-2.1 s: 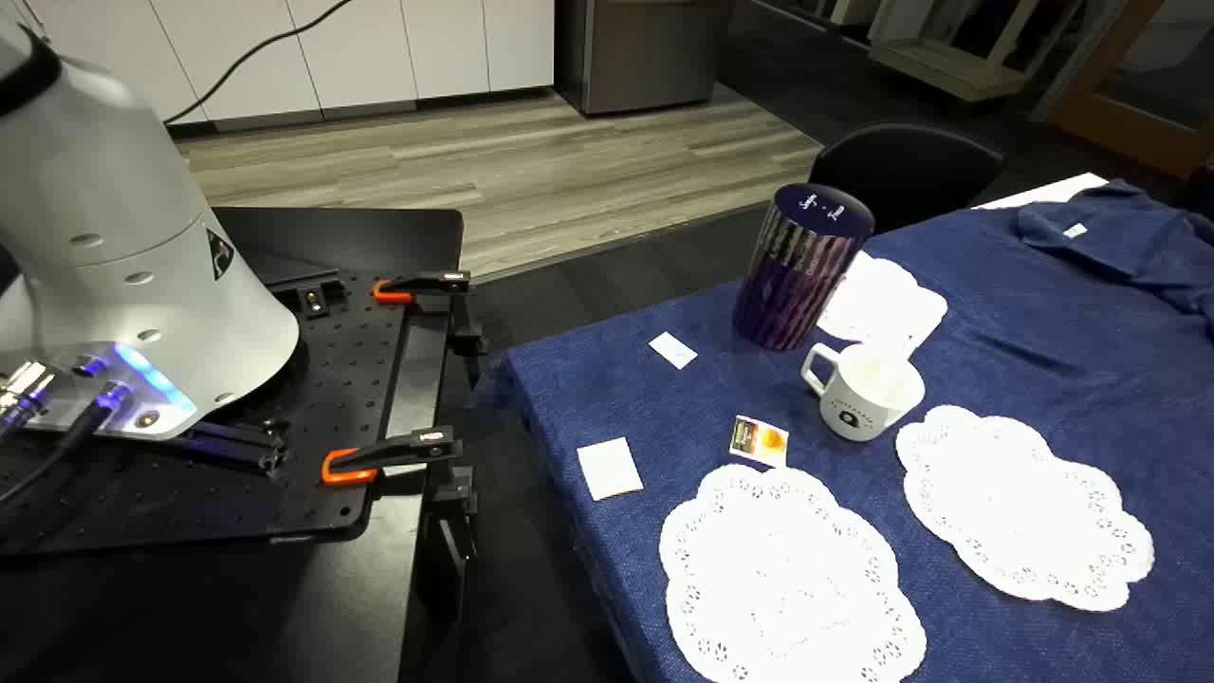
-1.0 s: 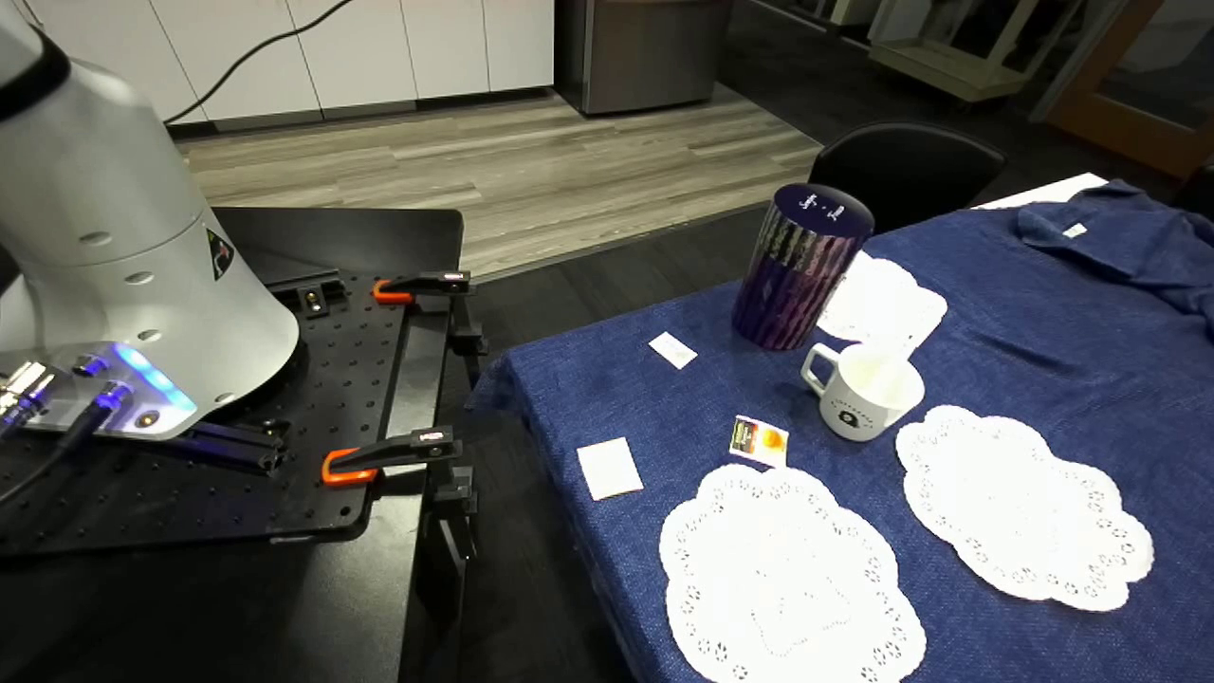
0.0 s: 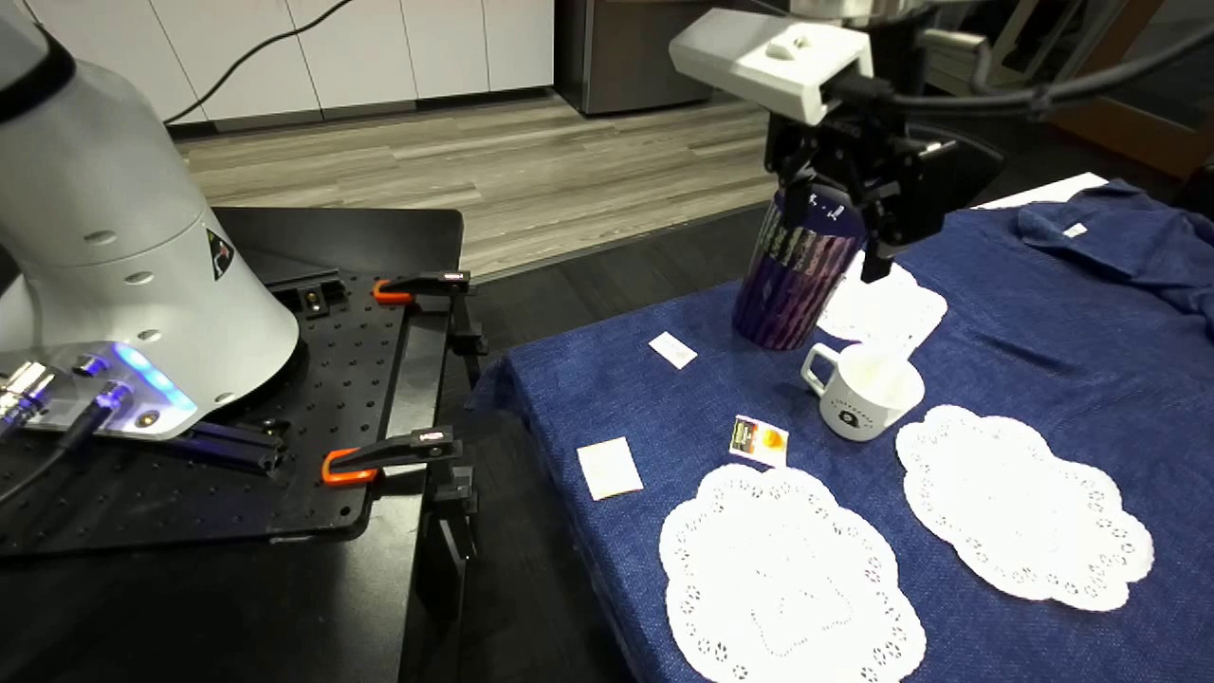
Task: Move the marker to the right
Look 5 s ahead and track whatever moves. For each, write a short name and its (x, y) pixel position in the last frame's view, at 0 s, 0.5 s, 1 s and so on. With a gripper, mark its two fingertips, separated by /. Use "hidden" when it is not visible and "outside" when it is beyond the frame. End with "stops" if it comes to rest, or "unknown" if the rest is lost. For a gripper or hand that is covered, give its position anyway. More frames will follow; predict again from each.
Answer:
gripper: (878, 272)/(801, 225) (860, 284)/(787, 236) (881, 294)/(808, 248) (882, 315)/(815, 271) (900, 342)/(835, 298) (918, 346)/(861, 308) (919, 335)/(873, 305) (923, 345)/(882, 318) (926, 353)/(891, 329) (917, 350)/(904, 341) (928, 341)/(914, 332)

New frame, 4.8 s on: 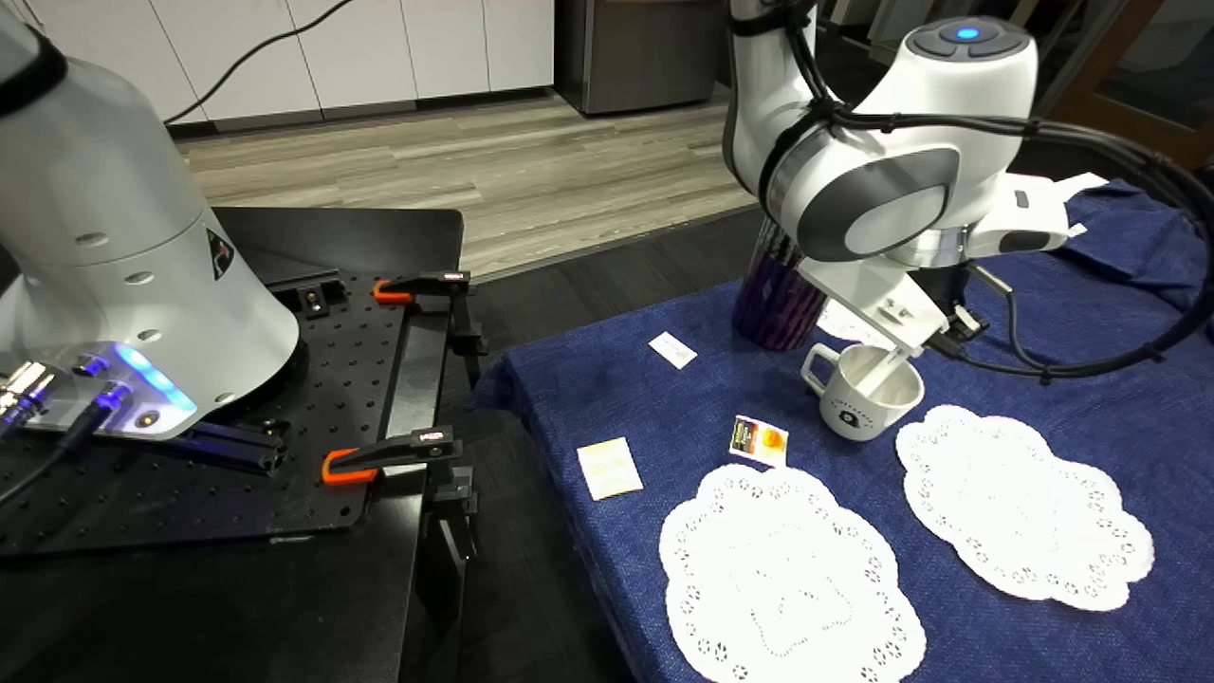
white marker with black cap: (884, 372) (919, 349) (1022, 256) (971, 321) (919, 386) (886, 440) (887, 477) (876, 511) (870, 525) (866, 533) (863, 541)
gripper: (918, 348)/(904, 339) (954, 313)/(937, 306) (1072, 205)/(1048, 200) (1043, 311)/(1022, 301) (981, 374)/(964, 361) (957, 415)/(941, 400) (972, 461)/(956, 443) (948, 502)/(935, 484) (932, 537)/(917, 513) (997, 550)/(943, 478) (1065, 533)/(986, 446)

